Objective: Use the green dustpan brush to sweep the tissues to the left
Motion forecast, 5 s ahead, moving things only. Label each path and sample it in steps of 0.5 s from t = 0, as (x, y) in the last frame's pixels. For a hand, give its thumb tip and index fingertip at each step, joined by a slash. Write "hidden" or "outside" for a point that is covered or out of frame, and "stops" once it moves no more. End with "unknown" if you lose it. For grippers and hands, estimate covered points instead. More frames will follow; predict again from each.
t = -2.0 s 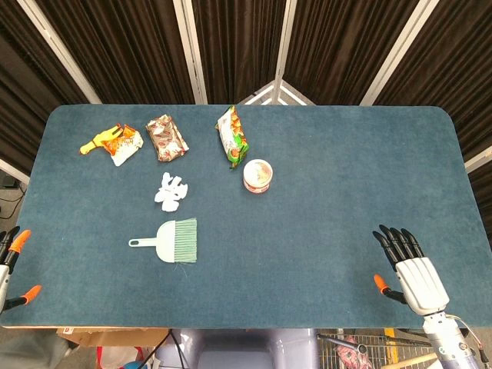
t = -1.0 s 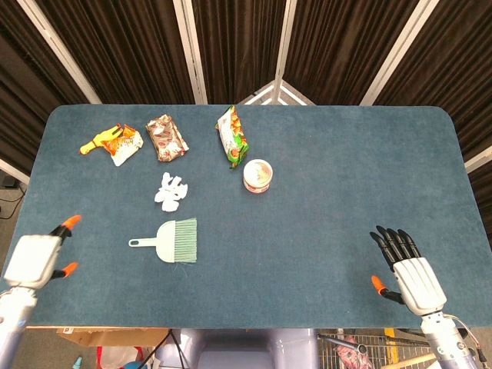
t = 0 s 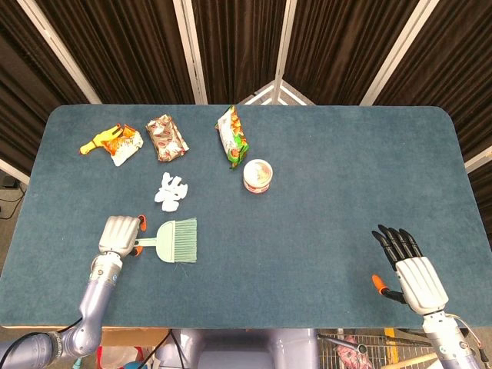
green dustpan brush: (169, 241) (169, 241) (169, 241) (167, 223) (182, 190) (180, 171) (177, 162) (190, 173) (165, 187) (90, 176) (129, 168)
curved white tissue: (171, 181) (171, 181) (171, 181) (171, 181) (171, 181) (171, 181) (171, 181) (171, 181) hidden (152, 181) (152, 181)
crumpled white tissue: (164, 194) (164, 194) (164, 194) (164, 194) (164, 194) (164, 194) (164, 194) (164, 194) hidden (138, 190) (138, 190)
small white tissue ball: (170, 204) (170, 204) (170, 204) (170, 204) (170, 204) (170, 204) (170, 204) (170, 204) hidden (126, 215) (126, 215)
small white tissue ball: (180, 191) (180, 191) (180, 191) (180, 191) hidden (180, 191) (180, 191) (180, 191) hidden (181, 202) (181, 197)
left robot hand: (141, 248)/(144, 228) (148, 251)/(150, 234) (148, 250)/(150, 236) (145, 229)/(146, 216) (159, 194)/(161, 181) (162, 171)/(165, 160) (161, 161)/(165, 151) (171, 175)/(173, 163) (147, 190)/(149, 179) (70, 183)/(70, 171) (108, 175)/(107, 161)

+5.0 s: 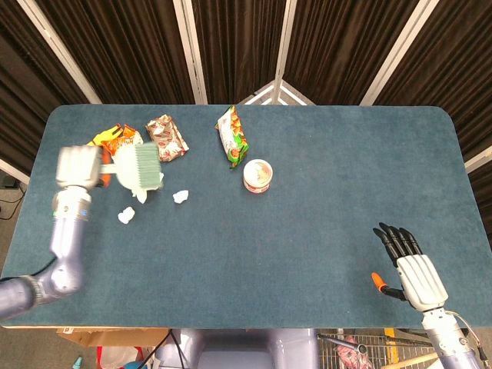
green dustpan brush: (129, 168) (184, 200) (123, 188) (103, 166) (149, 185) (129, 187) (114, 173) (137, 196) (109, 206) (67, 180) (116, 192)
curved white tissue: (152, 181) (152, 181) (148, 180) (144, 179) (144, 179) (144, 179) hidden (110, 178) stops
crumpled white tissue: (138, 190) hidden hidden (118, 197) (118, 197) (117, 198) (113, 200) hidden hidden (91, 188) (92, 188)
small white tissue ball: (126, 215) (126, 215) (126, 215) (126, 215) (126, 215) (126, 215) (126, 215) (126, 215) (123, 213) (104, 204) (94, 204)
small white tissue ball: (181, 197) hidden (153, 188) (153, 198) (153, 198) hidden (119, 206) (119, 206) hidden (109, 200) (118, 201)
left robot hand: (108, 175)/(107, 161) (164, 204)/(165, 193) (104, 194)/(104, 182) (81, 176)/(79, 163) (128, 191)/(128, 179) (108, 194)/(109, 182) (91, 183)/(90, 170) (115, 201)/(116, 190) (87, 212)/(88, 200) (44, 191)/(42, 179) (92, 201)/(91, 188)

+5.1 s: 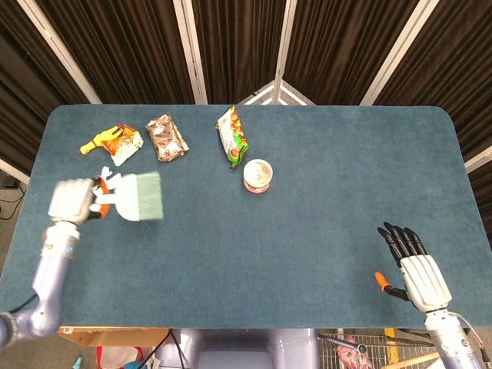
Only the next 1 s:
green dustpan brush: (131, 197) (175, 247) (174, 248)
left robot hand: (106, 205)/(106, 192) (149, 249)/(154, 220) (103, 263)/(103, 209)

